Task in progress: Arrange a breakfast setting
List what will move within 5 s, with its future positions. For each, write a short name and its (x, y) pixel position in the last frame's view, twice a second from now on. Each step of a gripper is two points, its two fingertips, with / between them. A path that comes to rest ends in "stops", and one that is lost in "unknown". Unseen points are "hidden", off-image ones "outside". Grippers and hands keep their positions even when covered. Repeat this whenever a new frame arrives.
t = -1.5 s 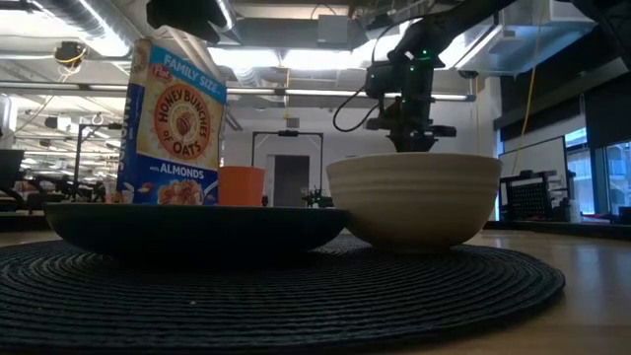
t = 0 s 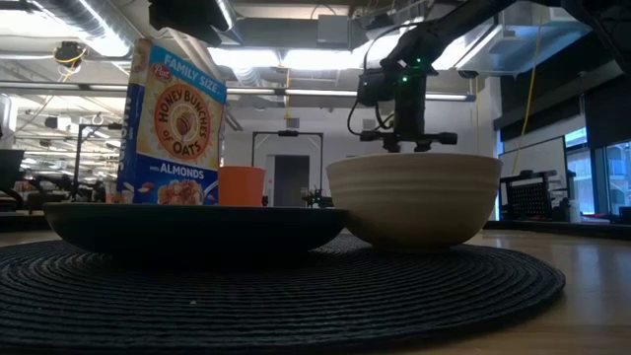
red apple: hidden hidden hidden hidden (327, 118) (292, 124) (286, 166) (275, 177) (280, 178) stops
left gripper: (217, 46)/(222, 41) (217, 46)/(222, 41) (217, 46)/(222, 41) (217, 46)/(222, 41) (217, 46)/(227, 34) (215, 44)/(230, 21) (211, 42)/(229, 16) (215, 59)/(235, 39) (223, 92)/(242, 83) (225, 156)/(243, 154) (227, 179)/(246, 177)
right gripper: (394, 184)/(419, 185) (395, 189)/(417, 190) (400, 176)/(409, 176) (385, 136)/(389, 137) (333, 92)/(339, 93) (297, 82)/(303, 84) (294, 111)/(301, 116) (297, 90)/(306, 103) (307, 14)/(317, 38) (326, 20)/(351, 47) (329, 30)/(317, 6)

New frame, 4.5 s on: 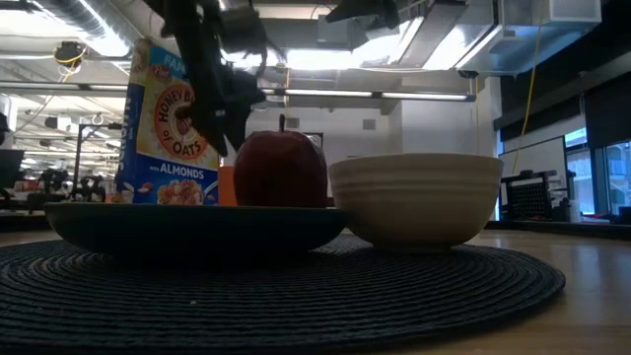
orange cup: (241, 194) (241, 194) (254, 180) (290, 133) hidden hidden hidden hidden hidden hidden hidden
left gripper: (225, 156)/(243, 154) (227, 179)/(246, 177) (238, 166)/(248, 164) (269, 129)/(277, 127) (266, 172)/(280, 170) (200, 97)/(216, 95) outside outside outside outside outside
right gripper: (326, 20)/(351, 47) (329, 30)/(317, 6) (330, 30)/(318, 7) (331, 22)/(324, 4) (333, 5)/(343, 7) outside outside outside outside outside outside

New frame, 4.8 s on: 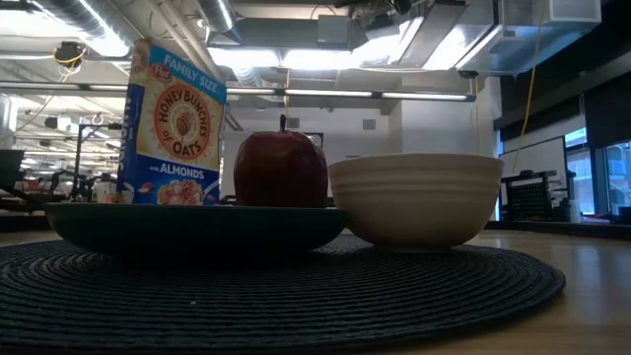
right gripper: outside outside outside outside (321, 2)/(327, 3) (314, 14)/(321, 14) (319, 33)/(327, 34) (334, 35)/(341, 35) outside outside outside

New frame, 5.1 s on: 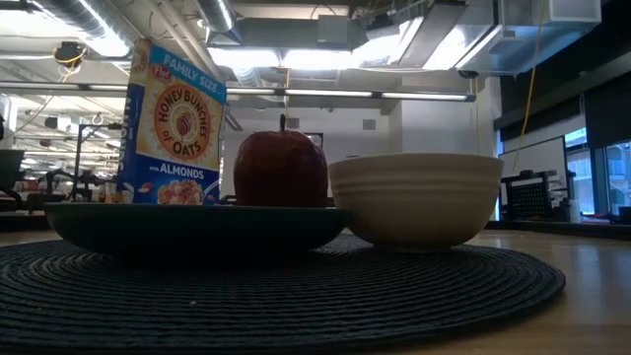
metal spoon: hidden (172, 96) (127, 175) (97, 204) (99, 194) (80, 213) (50, 240) (44, 246) stops
left gripper: outside (188, 91)/(197, 85) (147, 175)/(157, 169) (131, 202)/(141, 195) (133, 199)/(143, 193) (130, 189)/(143, 179) (120, 170)/(141, 152) outside outside outside (166, 38)/(161, 43)

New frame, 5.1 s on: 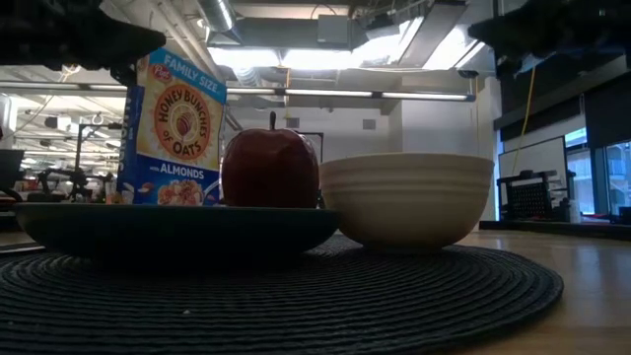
left gripper: (166, 38)/(161, 43) (157, 51)/(153, 56) (151, 67)/(148, 72) (152, 77)/(149, 82) stops
right gripper: (467, 30)/(470, 35) (487, 42)/(490, 47) (504, 54)/(507, 59) (505, 63)/(508, 68) (503, 70)/(506, 75) (500, 77)/(503, 81) stops

